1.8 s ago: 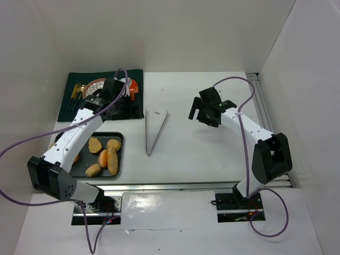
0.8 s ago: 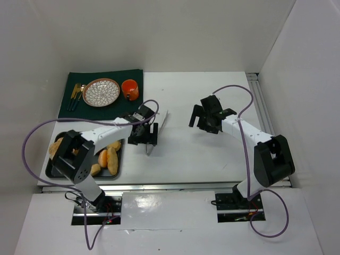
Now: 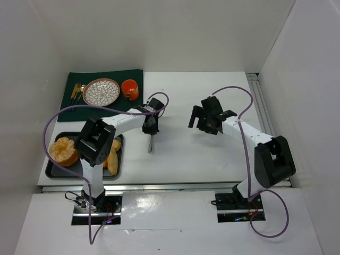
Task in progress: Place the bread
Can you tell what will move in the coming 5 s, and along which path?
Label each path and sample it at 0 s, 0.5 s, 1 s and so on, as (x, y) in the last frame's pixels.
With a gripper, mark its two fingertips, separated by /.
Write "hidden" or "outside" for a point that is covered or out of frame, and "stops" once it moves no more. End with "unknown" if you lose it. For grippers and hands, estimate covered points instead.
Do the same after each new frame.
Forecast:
metal tongs: (152, 132) (126, 139) (103, 141) (86, 134) (79, 129) (78, 134) (78, 138) (74, 134) (81, 102) (93, 86) (98, 85)
large round orange bread: (63, 151) (63, 151) (64, 151) (64, 151) (64, 151) (64, 151) (64, 151) (62, 143) (75, 105) (89, 87) (93, 85)
robot's left gripper: (152, 134)/(153, 134) (128, 135)/(129, 135) (98, 145)/(102, 143) (82, 141)/(90, 137) (76, 140)/(85, 134) (74, 149)/(83, 143) (76, 153)/(82, 147) (73, 146)/(78, 142) (78, 106)/(83, 103) (95, 88)/(100, 85) (98, 92)/(106, 88)
robot's right gripper: (190, 126)/(206, 131) (190, 125)/(206, 130) (187, 125)/(203, 130) (187, 125)/(203, 129) (187, 126)/(202, 130) (186, 127)/(202, 131) (182, 129)/(198, 133) (181, 129)/(196, 133) (182, 128)/(198, 131) (186, 124)/(202, 127) (187, 126)/(203, 130)

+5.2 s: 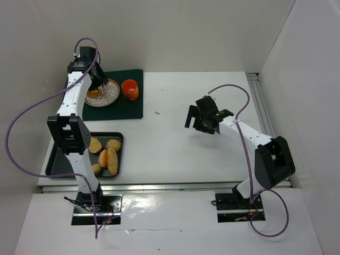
metal tongs: (99, 84) (99, 102) (103, 143) (104, 151) (104, 153) (103, 151) (105, 121) (108, 94) (112, 88) (108, 95) (106, 135)
long bread roll: (112, 161) (112, 161) (112, 161) (112, 161) (111, 161) (105, 158) (103, 125) (103, 95) (107, 90) stops
orange oval bun: (104, 158) (104, 158) (104, 158) (103, 158) (102, 158) (97, 158) stops
pale flat round bun: (93, 170) (93, 170) (93, 170) (93, 170) (92, 170) (88, 169) (80, 168) stops
robot's left gripper: (96, 89)/(105, 84) (97, 108)/(107, 103) (101, 150)/(111, 146) (102, 159)/(110, 156) (103, 161)/(111, 158) (107, 159)/(108, 159) (108, 128)/(109, 128) (111, 93)/(112, 92) (111, 92)/(118, 90) (105, 90)/(114, 87) (103, 143)/(113, 139)
robot's right gripper: (186, 126)/(203, 131) (185, 130)/(201, 135) (181, 132)/(197, 135) (180, 132)/(197, 135) (180, 133)/(196, 135) (179, 133)/(195, 136) (178, 134)/(194, 136) (176, 131)/(192, 133) (177, 131)/(193, 132) (176, 131)/(192, 133) (172, 135)/(188, 136)

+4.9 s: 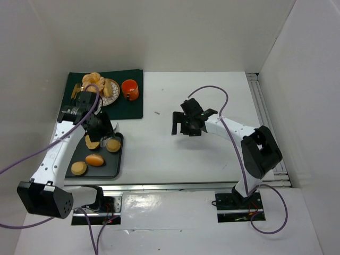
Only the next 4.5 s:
metal tongs: (106, 133) (107, 145) (104, 143) (98, 111) (98, 95) (99, 95) (96, 97) (127, 105) (152, 112) (164, 126)
small round bun: (114, 145) (114, 145) (110, 141) (100, 108) (99, 99) (100, 98) (100, 98) hidden hidden (100, 98)
robot's left gripper: (103, 140)/(113, 136) (104, 154)/(115, 148) (105, 152)/(112, 148) (99, 116)/(104, 112) (100, 102)/(104, 99) (97, 105)/(105, 99) (94, 103)/(103, 96) (119, 112)/(129, 110) (153, 118)/(163, 118) (153, 126)/(167, 125)
robot's right gripper: (172, 134)/(189, 135) (171, 136)/(187, 137) (170, 136)/(187, 137) (171, 136)/(187, 137) (173, 135)/(190, 136) (173, 135)/(190, 135) (173, 135)/(190, 135) (177, 135)/(194, 136) (187, 126)/(204, 130) (189, 127)/(206, 132)

